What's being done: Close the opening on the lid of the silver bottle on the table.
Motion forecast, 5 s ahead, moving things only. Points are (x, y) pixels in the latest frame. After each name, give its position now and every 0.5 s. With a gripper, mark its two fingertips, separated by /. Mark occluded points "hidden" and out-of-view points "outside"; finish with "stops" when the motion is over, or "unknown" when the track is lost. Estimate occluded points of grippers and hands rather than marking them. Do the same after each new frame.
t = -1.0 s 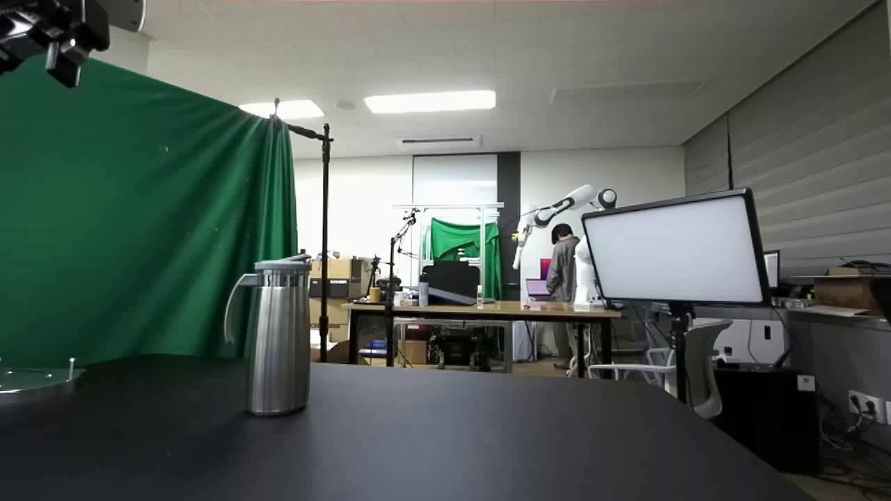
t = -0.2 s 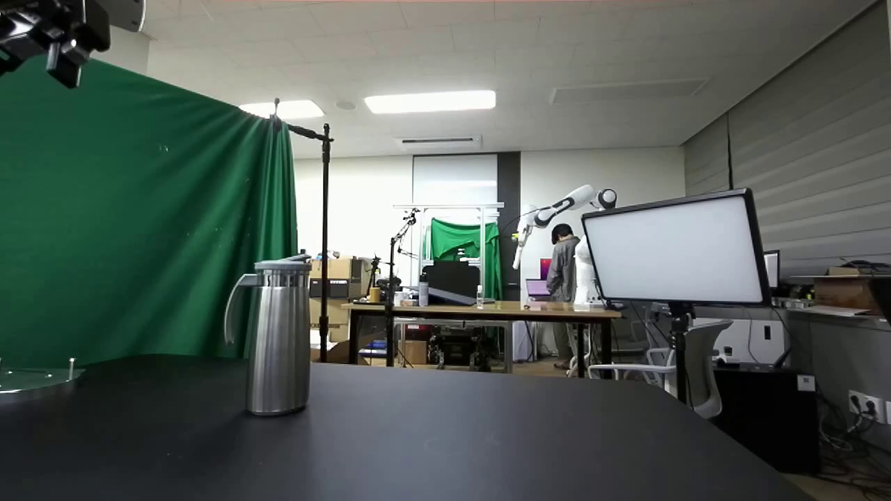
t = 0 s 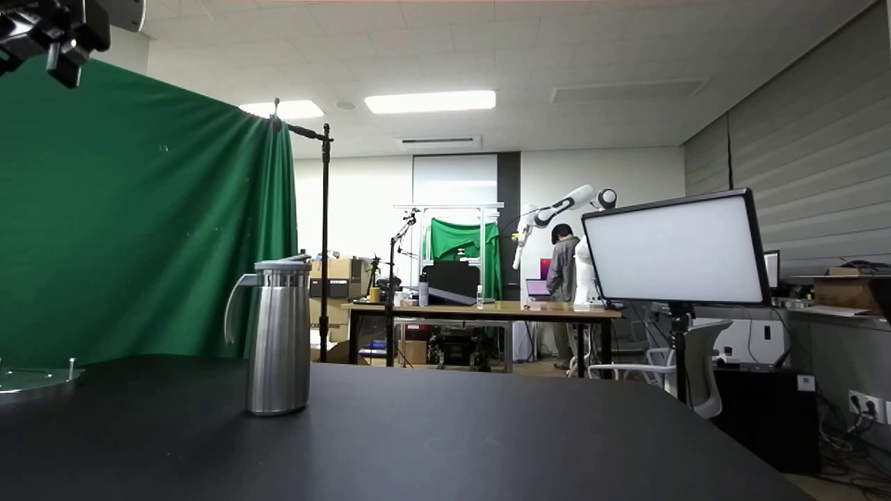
black robot gripper: (0, 109)/(71, 85) (78, 134)/(148, 112) (188, 158)/(229, 145) (231, 169)/(253, 163) (273, 180)/(278, 181) (278, 186)/(284, 187) (299, 223)/(305, 223) (304, 238)/(310, 238) (304, 249)/(309, 249) (300, 256)/(306, 256) (297, 240)/(302, 240)

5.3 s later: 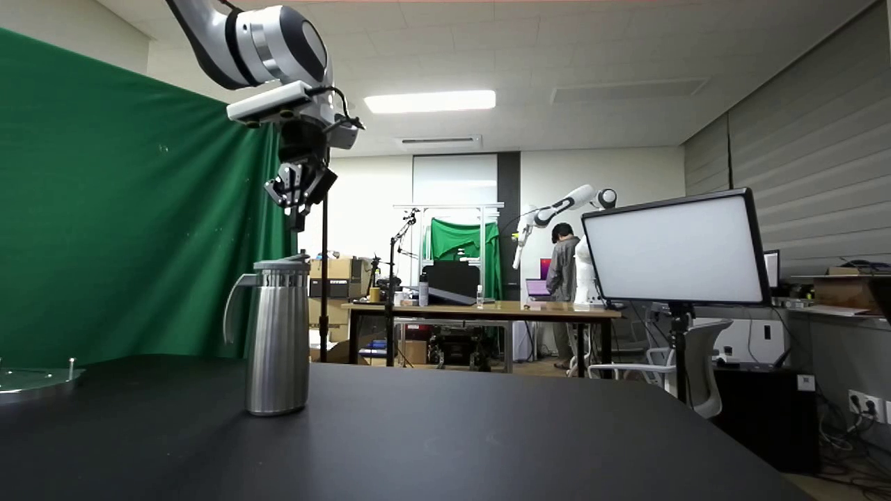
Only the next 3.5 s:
black robot gripper: (295, 231)/(301, 231) (308, 229)/(313, 229) (309, 244)/(315, 244) (308, 252)/(314, 252) (308, 260)/(313, 260) (273, 226)/(296, 219) (238, 191)/(278, 179) (206, 159)/(262, 141)

